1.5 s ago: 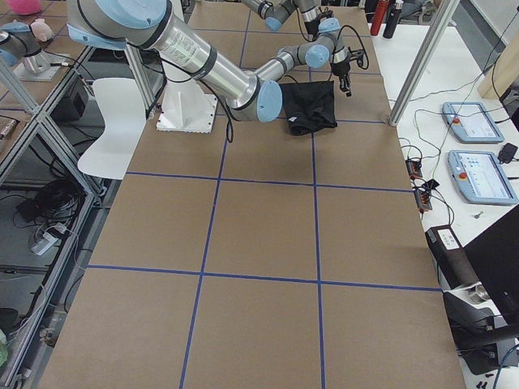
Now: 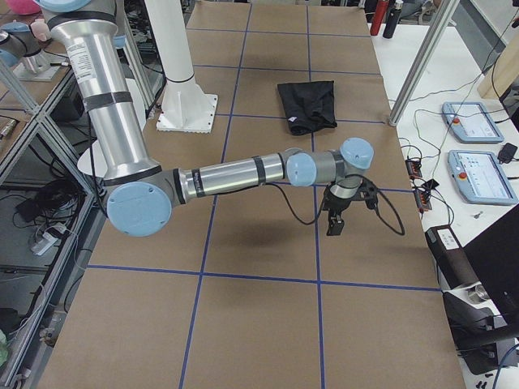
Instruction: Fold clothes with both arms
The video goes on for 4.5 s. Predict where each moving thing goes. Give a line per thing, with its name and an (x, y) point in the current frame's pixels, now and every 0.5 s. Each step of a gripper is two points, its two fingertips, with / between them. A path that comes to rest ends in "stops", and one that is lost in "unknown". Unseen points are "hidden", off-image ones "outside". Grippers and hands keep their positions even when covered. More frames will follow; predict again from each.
robot's left gripper: outside/(305, 1) outside outside stops
robot's right gripper: (324, 213)/(328, 237) (298, 255)/(294, 282) (291, 264)/(285, 292) (285, 270)/(279, 298) (287, 274)/(282, 302) (292, 263)/(291, 291) (291, 255)/(291, 284) (288, 257)/(288, 285) stops

